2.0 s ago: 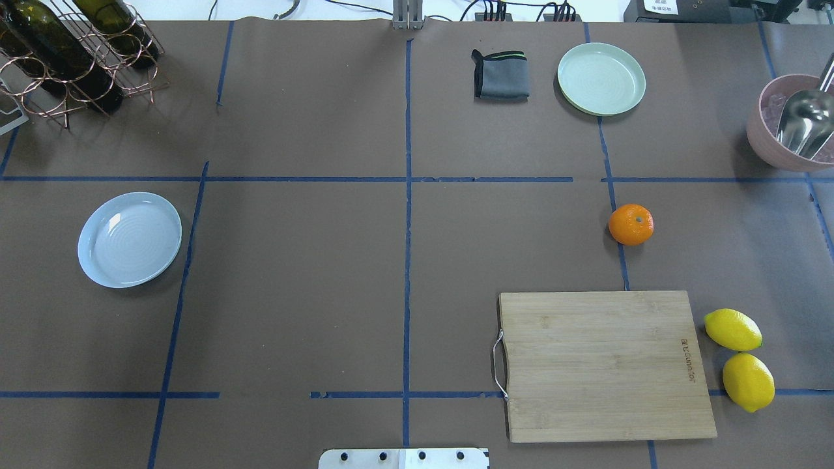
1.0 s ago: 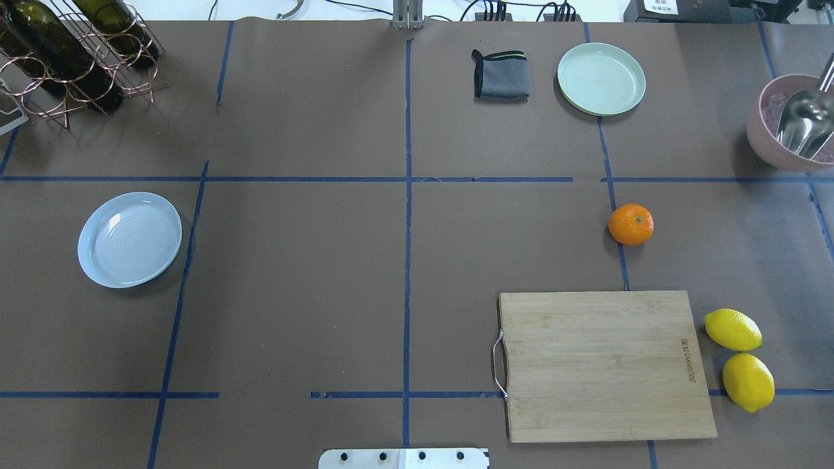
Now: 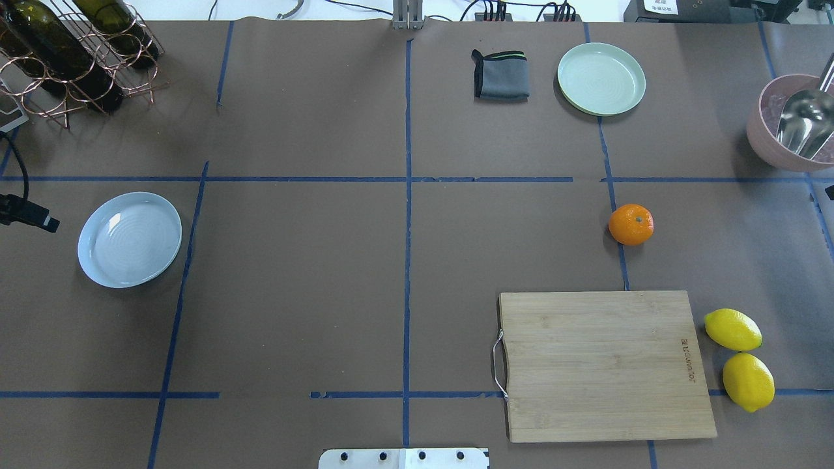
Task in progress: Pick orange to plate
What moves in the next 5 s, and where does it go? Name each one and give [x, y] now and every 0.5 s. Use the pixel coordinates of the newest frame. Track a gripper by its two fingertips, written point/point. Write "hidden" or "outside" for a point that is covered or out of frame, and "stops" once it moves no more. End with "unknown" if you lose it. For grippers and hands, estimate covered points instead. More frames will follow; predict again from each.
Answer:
light blue plate: [129, 240] [129, 240] [128, 240] [147, 247] [239, 209] [373, 204] [414, 224] [414, 236] [411, 241] stops
robot's left gripper: [15, 220]/[57, 227] [57, 239]/[97, 246] [76, 248]/[96, 252] [96, 245]/[99, 246] [190, 210]/[191, 210] [335, 222]/[336, 221] [369, 241]/[371, 240] [371, 253]/[372, 252] [351, 258]/[364, 253] [343, 252]/[370, 242] [344, 247]/[371, 236]
robot's right gripper: [832, 194]/outside [828, 195]/outside [827, 194]/outside [827, 193]/outside [822, 184]/outside [818, 177]/outside [816, 175]/outside [802, 167]/outside [771, 160]/[813, 153] [709, 163]/[753, 160] [630, 198]/[677, 197]

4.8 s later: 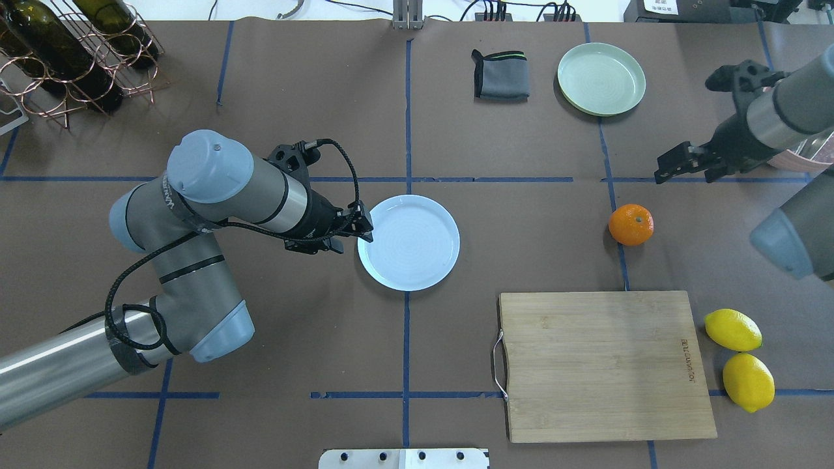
orange: [631, 224] [631, 224] [631, 224] [633, 224] [635, 224] [575, 226] [498, 229] [418, 227] [410, 235] stops
robot's left gripper: [343, 248]/[370, 237] [344, 247]/[371, 236] [343, 244]/[370, 233] [344, 243]/[371, 233] [345, 243]/[373, 232] [346, 242]/[374, 231] [340, 236]/[370, 224] [327, 231]/[360, 217] [322, 231]/[356, 217] [311, 216]/[346, 200] [201, 190]/[244, 176]
robot's right gripper: [659, 179]/[706, 178] [617, 211]/[665, 211] [612, 221]/[661, 220] [612, 227]/[659, 225] [612, 231]/[658, 229] [597, 226]/[636, 225] [484, 229]/[524, 234] [395, 228]/[434, 236] [391, 236]/[430, 243] [386, 236]/[433, 245] [405, 215]/[453, 226]

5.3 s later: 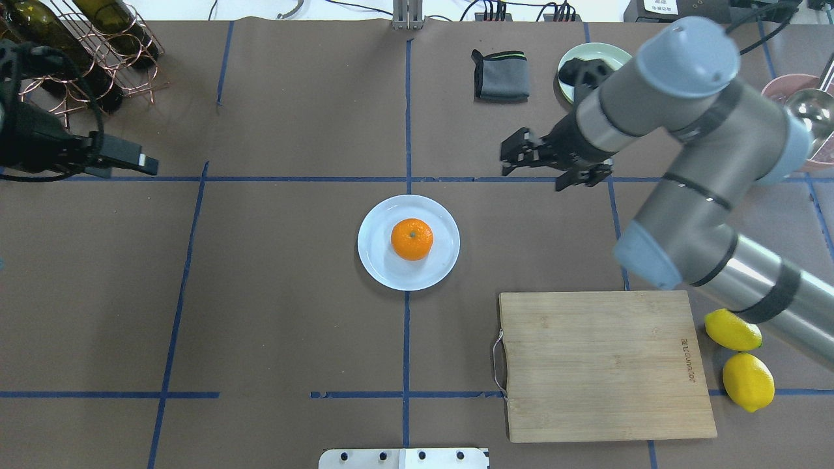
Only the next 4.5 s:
robot's left gripper: [109, 169]/[152, 168] outside outside outside outside outside outside stops
robot's right gripper: [510, 172]/[558, 185] [740, 136]/[789, 134] outside outside outside outside outside stops

